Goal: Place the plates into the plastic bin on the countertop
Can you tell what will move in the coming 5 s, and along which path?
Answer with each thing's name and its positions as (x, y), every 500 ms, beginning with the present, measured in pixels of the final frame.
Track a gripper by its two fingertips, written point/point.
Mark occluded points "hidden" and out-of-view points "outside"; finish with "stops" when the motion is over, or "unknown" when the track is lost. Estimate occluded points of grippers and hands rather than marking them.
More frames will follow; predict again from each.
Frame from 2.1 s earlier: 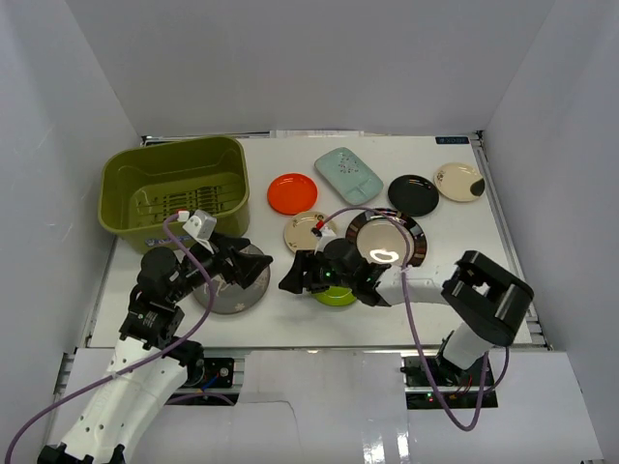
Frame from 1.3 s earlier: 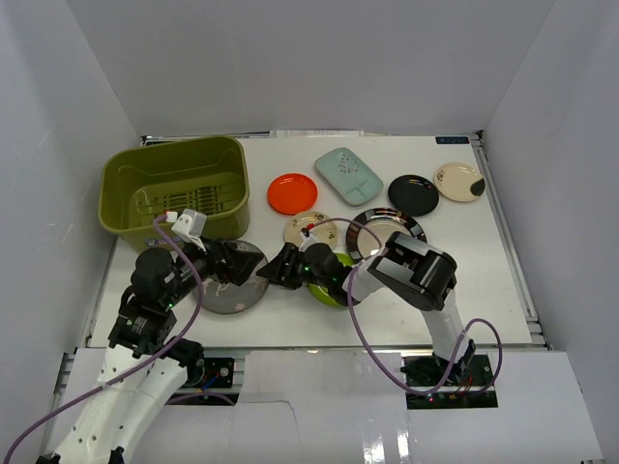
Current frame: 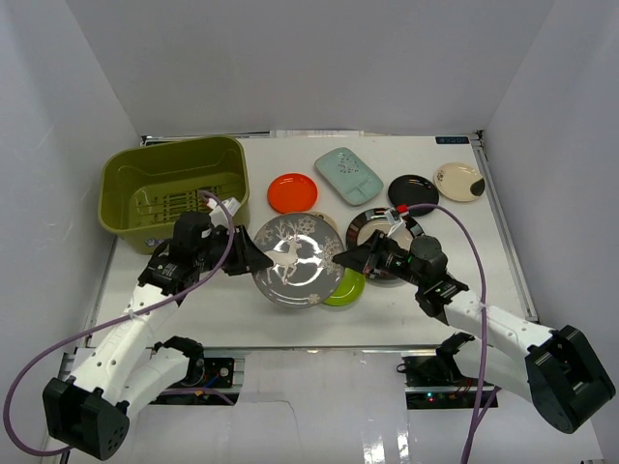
gray reindeer plate: (297, 260) (293, 235) (188, 160) (193, 201) (196, 203) stops
plate with dark striped rim: (386, 244) (386, 244) (386, 244) (386, 244) (386, 244) (388, 243) (386, 240) (365, 238) (354, 235) (284, 218) (213, 201)
robot's left gripper: (267, 262)/(272, 261) (277, 229)/(277, 229) (169, 176)/(169, 176) (169, 215)/(186, 193) (160, 195)/(180, 173) (226, 208)/(247, 199) (304, 259)/(324, 257) (325, 248)/(332, 246) (322, 235)/(322, 235) (175, 159)/(176, 158) (171, 208)/(171, 208)
robot's right gripper: (333, 256)/(333, 256) (341, 251)/(349, 252) (354, 260)/(371, 258) (366, 260)/(389, 263) (406, 258)/(427, 275) (408, 263)/(408, 264) (416, 256)/(416, 256) (396, 252)/(397, 252) (390, 247)/(395, 256) (389, 249)/(397, 255) (384, 249)/(395, 257)

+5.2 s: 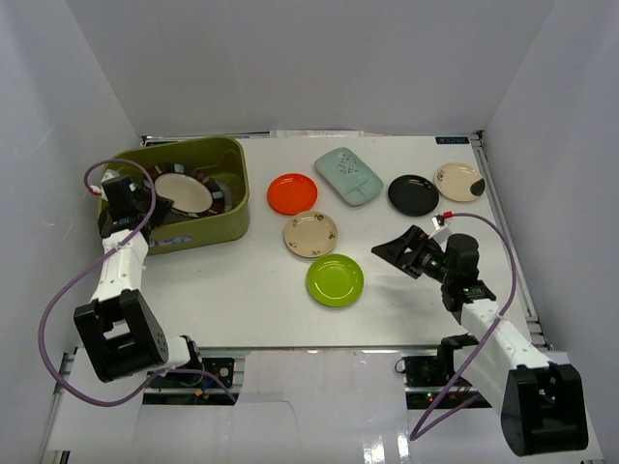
plate with dark striped rim: (182, 193) (190, 203) (191, 208) stops
pale teal rectangular plate: (348, 176) (348, 176) (348, 176) (346, 174) (341, 193) (336, 218) (323, 214) (218, 169) (188, 185) (191, 197) (190, 199)
robot's left gripper: (167, 207)/(171, 201) (157, 210)/(173, 185) (175, 188)/(200, 172) (246, 199)/(269, 196) (279, 200)/(299, 196) (290, 210)/(308, 206) (299, 221)/(300, 221) (176, 170)/(177, 170) (167, 201)/(167, 200) (161, 215)/(175, 191) (159, 212)/(176, 188)
robot's right gripper: (373, 248)/(387, 257) (374, 218)/(385, 232) (364, 190)/(373, 203) (366, 196)/(366, 197) (375, 189)/(375, 190) (374, 231)/(375, 231) (365, 235)/(374, 242) (362, 240)/(377, 243) (361, 253)/(379, 255) (360, 279)/(380, 284) (354, 283)/(366, 287)

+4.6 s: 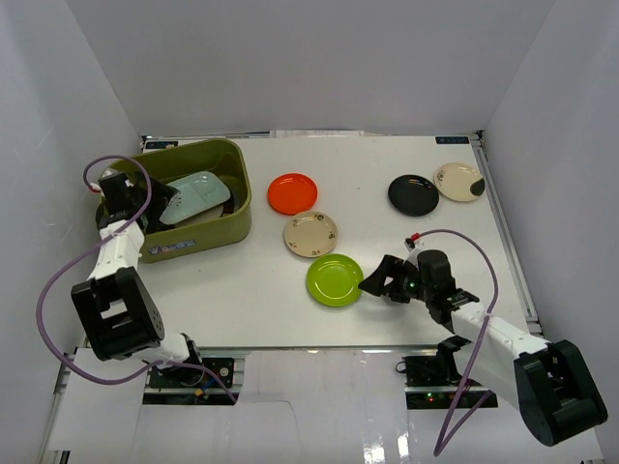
lime green plate: (335, 279) (335, 279) (337, 277) (335, 265) (331, 263) (274, 177) (196, 178) (185, 194) stops
beige floral plate: (310, 234) (310, 234) (310, 234) (310, 234) (310, 234) (310, 234) (310, 234) (310, 234) (310, 234) (323, 253) (329, 256)
robot's left gripper: (161, 214)/(175, 189) (162, 215)/(180, 192) (172, 219)/(192, 199) (256, 249)/(273, 250) (306, 271)/(309, 272) (279, 203)/(279, 203) (174, 195)/(174, 195) (164, 221)/(182, 198) (171, 189)/(192, 172) (274, 253)/(294, 250) (308, 260)/(308, 260)
robot's right gripper: (359, 285)/(378, 289) (354, 282)/(364, 286) (360, 289)/(360, 289) (363, 266)/(363, 266) (359, 268)/(359, 268) (354, 268)/(366, 269) (354, 272)/(370, 274) (344, 261)/(363, 268) (330, 236)/(336, 241) (349, 268)/(349, 269) (355, 270)/(356, 271)

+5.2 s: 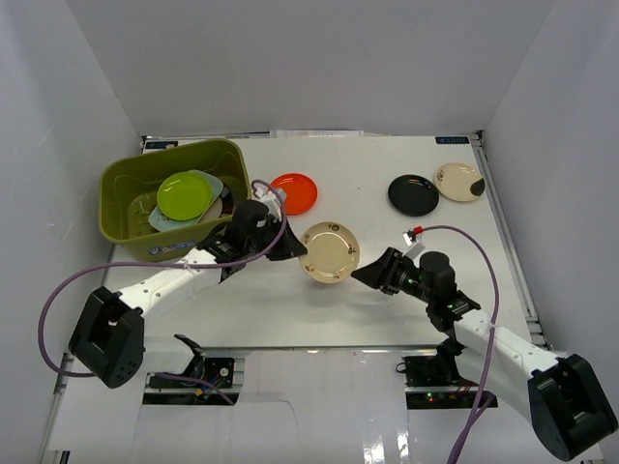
beige floral plate: (329, 252) (197, 179) (183, 199) (182, 205) (182, 205) (182, 205) (182, 205) (182, 205) (180, 206) (173, 210) (170, 210)
orange plate: (292, 193) (292, 193) (292, 193) (291, 192) (297, 201) (320, 229) (319, 231) (278, 198) (186, 174) (197, 194) (197, 194)
black plate: (413, 195) (413, 195) (413, 195) (413, 195) (413, 195) (413, 195) (413, 195) (413, 195) (413, 195) (412, 195) (394, 205)
robot's left gripper: (305, 249)/(305, 249) (175, 184)/(175, 184) (159, 216)/(171, 190) (167, 200)/(182, 178) (244, 202)/(264, 194) (277, 220)/(298, 216) (302, 226)/(306, 225) (240, 175)/(240, 175) (161, 193)/(166, 183) (158, 200)/(172, 176) (243, 188)/(263, 184)
robot's right gripper: (352, 272)/(360, 276) (352, 279)/(364, 281) (336, 253)/(350, 257) (309, 202)/(322, 214) (316, 209)/(316, 210) (347, 243)/(347, 243) (350, 247)/(350, 247) (375, 233)/(385, 240) (438, 224)/(448, 243) (430, 201)/(436, 216) (417, 226)/(417, 227)

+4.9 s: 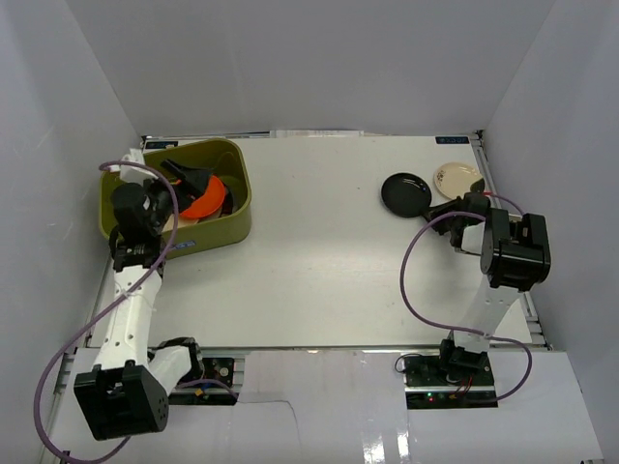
black plate: (406, 194) (364, 229) (356, 240) (218, 165) (195, 188) stops
cream plate with dark patch: (459, 182) (459, 182) (459, 182) (459, 182) (459, 182) (459, 182) (454, 182) (389, 203) (344, 230) (330, 246) (314, 218)
robot's left gripper: (190, 183)/(210, 169) (313, 232)/(332, 237) (334, 242)/(334, 242) (213, 178)/(213, 178) (167, 210)/(184, 187) (193, 179)/(215, 168) (256, 185)/(267, 193) (265, 192)/(275, 200) (293, 215)/(307, 222) (308, 230)/(314, 232) (303, 207)/(303, 207)
robot's right gripper: (422, 210)/(423, 211) (387, 239)/(387, 239) (381, 251)/(382, 252) (378, 252)/(386, 257) (404, 228)/(419, 242) (457, 208)/(464, 228) (466, 198)/(466, 199) (419, 217)/(419, 218) (368, 238)/(368, 238) (351, 253)/(352, 253) (350, 252)/(361, 255)

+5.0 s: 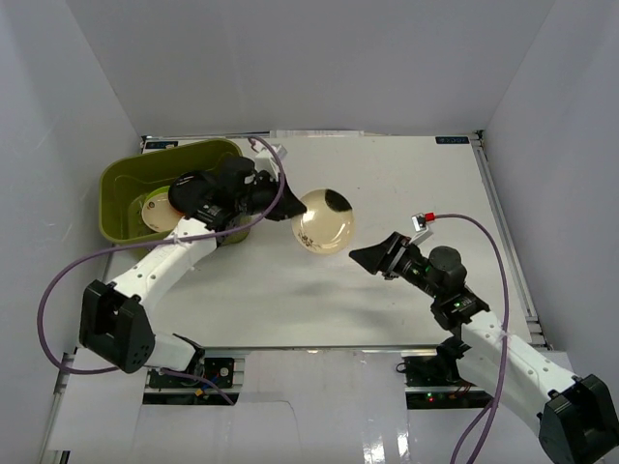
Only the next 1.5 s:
cream plate with dark patch: (323, 221) (228, 187) (196, 187) (195, 190)
robot's left gripper: (303, 207)/(303, 207) (184, 174)/(184, 174) (155, 189)/(175, 165) (203, 195)/(226, 189)
robot's right gripper: (350, 252)/(362, 255) (354, 272)/(368, 271) (357, 274)/(374, 273) (383, 246)/(410, 248)

